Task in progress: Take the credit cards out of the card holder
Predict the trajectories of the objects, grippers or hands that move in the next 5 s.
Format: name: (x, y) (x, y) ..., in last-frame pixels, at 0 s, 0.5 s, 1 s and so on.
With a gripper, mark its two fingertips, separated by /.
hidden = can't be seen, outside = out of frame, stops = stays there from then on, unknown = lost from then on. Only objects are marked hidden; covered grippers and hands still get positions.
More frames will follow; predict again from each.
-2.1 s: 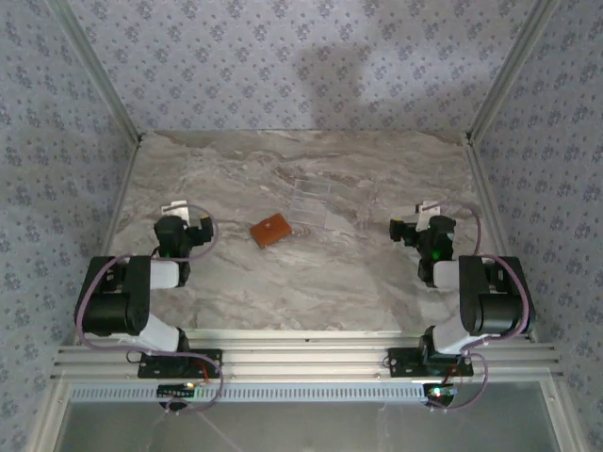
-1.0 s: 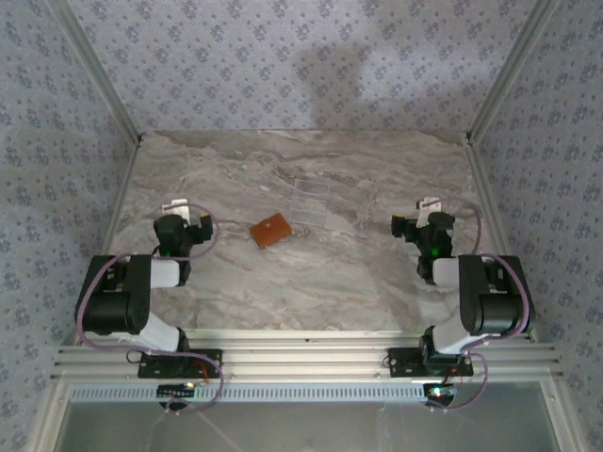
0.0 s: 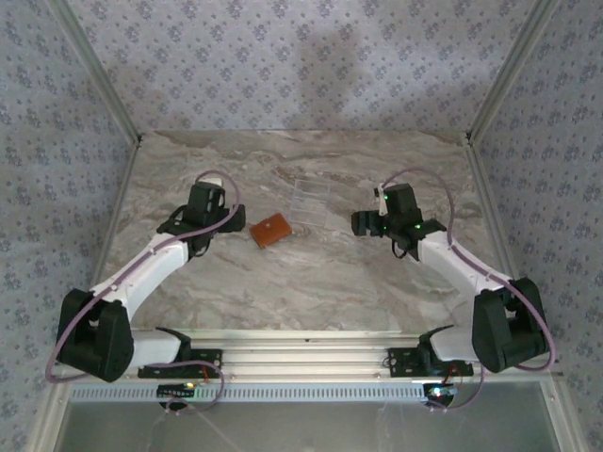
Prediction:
brown leather card holder: (270, 230) (270, 230) (270, 230) (270, 230) (270, 230) (273, 237) (272, 256) (272, 262) (271, 264) (270, 265) (276, 267)
robot's left gripper: (202, 213)/(236, 211) (224, 223)/(256, 220) (241, 220)/(270, 217) (256, 218)/(280, 216) (256, 214)/(275, 212) (263, 229)/(279, 228) (263, 250)/(278, 250) (259, 256)/(275, 255) (249, 251)/(265, 249) (249, 254)/(265, 252) (257, 262)/(273, 261)
robot's right gripper: (358, 220)/(389, 218) (338, 219)/(367, 221) (324, 230)/(351, 232) (316, 219)/(341, 221) (321, 216)/(342, 219) (326, 209)/(341, 212) (324, 208)/(335, 209) (325, 210)/(331, 210) (324, 208)/(329, 208) (322, 206)/(326, 206) (321, 208)/(332, 209)

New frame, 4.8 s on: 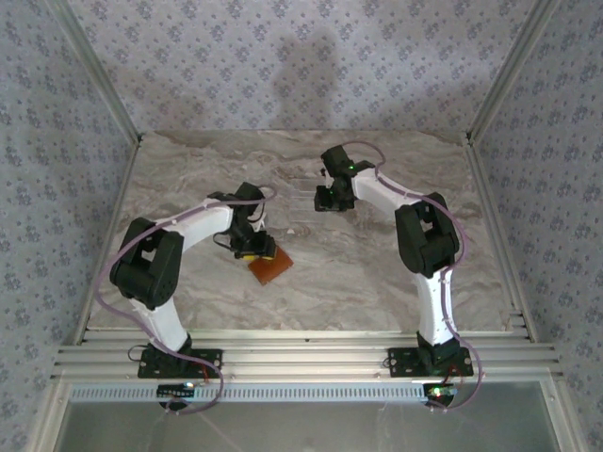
brown leather card holder: (270, 265) (283, 272) (291, 276) (291, 276) (292, 275) (293, 274) (293, 273) (298, 274) (306, 280) (309, 282) (310, 283)
robot's left gripper: (254, 258)/(270, 258) (267, 268)/(285, 269) (277, 278)/(296, 277) (264, 275)/(278, 273) (269, 285)/(277, 284) (272, 286)/(279, 286) (272, 286)/(279, 285) (277, 264)/(287, 266) (296, 269)/(300, 278) (306, 278)/(308, 286) (307, 278)/(309, 288)
robot's right gripper: (320, 208)/(329, 208) (325, 215)/(338, 215) (326, 245)/(341, 247) (308, 269)/(322, 272) (302, 273)/(314, 277) (299, 273)/(308, 277) (300, 273)/(305, 275) (305, 273)/(308, 273) (316, 277)/(318, 277) stops

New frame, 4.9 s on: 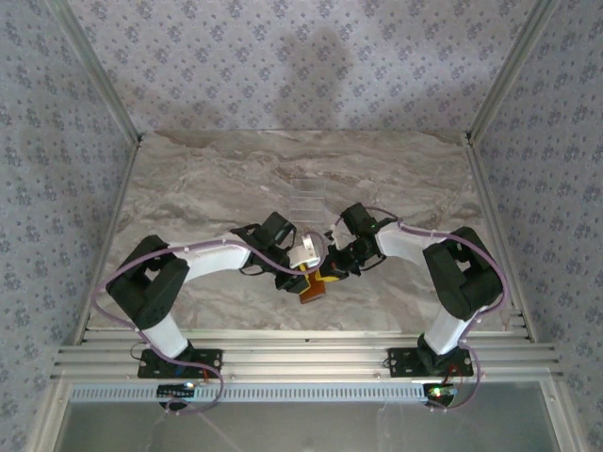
brown leather card holder: (310, 283) (310, 283) (309, 282) (309, 283) (309, 283) (309, 283) (310, 283) (315, 281) (318, 277) (320, 276) (323, 275)
robot's left gripper: (306, 279)/(309, 287) (307, 278)/(309, 288) (302, 276)/(304, 288) (302, 275)/(304, 289) (307, 274)/(309, 287) (306, 274)/(308, 288) (307, 277)/(308, 285) (310, 276)/(311, 281) (299, 274)/(301, 281) (288, 257)/(298, 263) (295, 256)/(310, 258)
robot's right gripper: (318, 278)/(319, 278) (319, 279)/(319, 279) (318, 278)/(319, 278) (318, 278)/(319, 279) (317, 279)/(318, 279) (318, 280)/(318, 280) (319, 280)/(319, 280) (325, 277)/(325, 277) (328, 275)/(329, 275) (328, 272)/(334, 274) (333, 268)/(343, 272)

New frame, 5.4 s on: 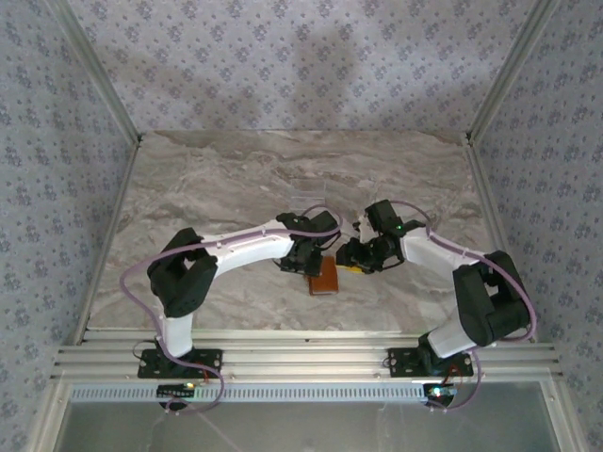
brown leather card holder: (323, 275) (322, 275) (321, 275) (319, 275) (312, 275) (306, 275) (302, 275) (298, 275) (295, 274) (298, 269) (300, 267)
robot's left gripper: (294, 268)/(311, 271) (287, 273)/(295, 273) (294, 273)/(298, 272) (292, 275)/(292, 274) (284, 273)/(285, 273) (279, 272)/(280, 272) (276, 272)/(277, 272) (273, 272)/(273, 272) (263, 272)/(263, 272) (260, 264)/(261, 264) (247, 259)/(260, 254)
robot's right gripper: (337, 264)/(347, 268) (337, 267)/(348, 271) (333, 269)/(344, 272) (316, 269)/(343, 270) (298, 266)/(329, 265) (292, 267)/(323, 265) (294, 269)/(325, 265) (297, 264)/(327, 262) (315, 263)/(331, 263) (322, 262)/(323, 262) (323, 257)/(324, 257)

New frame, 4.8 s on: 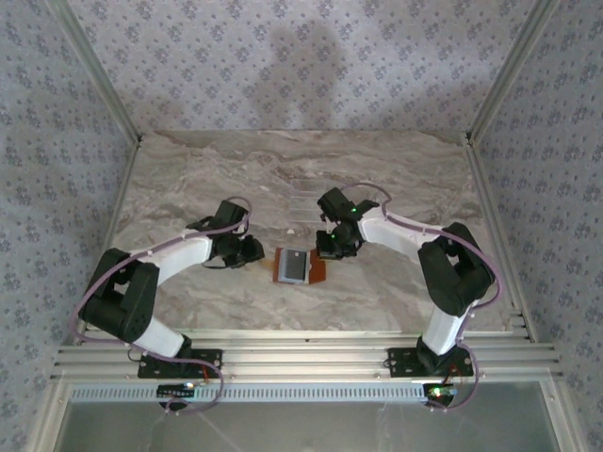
robot's left gripper: (253, 259)/(261, 256) (253, 244)/(266, 241) (272, 260)/(286, 259) (276, 263)/(283, 263) (278, 264)/(284, 263) stops
robot's right gripper: (323, 257)/(324, 257) (322, 257)/(322, 257) (320, 257)/(321, 257) (319, 257)/(324, 258) (328, 261)/(337, 261) (333, 264)/(343, 263) (321, 249)/(331, 247) (309, 266)/(315, 267) (310, 267)/(316, 268) (306, 262)/(311, 264) (304, 261)/(308, 263)

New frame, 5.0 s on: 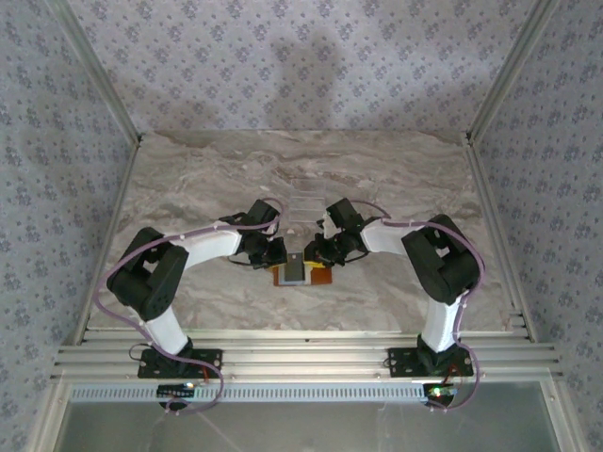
black credit card: (294, 267) (294, 267) (294, 267) (294, 267) (295, 267) (296, 266) (297, 266) (297, 266) (300, 266) (312, 266) (324, 244)
robot's right gripper: (304, 261)/(308, 263) (303, 262)/(308, 264) (302, 262)/(307, 264) (301, 263)/(306, 265) (304, 263)/(309, 264) (309, 264)/(315, 266) (307, 263)/(312, 266) (303, 264)/(307, 266) (306, 264)/(308, 265) (318, 262)/(319, 263) (329, 244)/(329, 244)

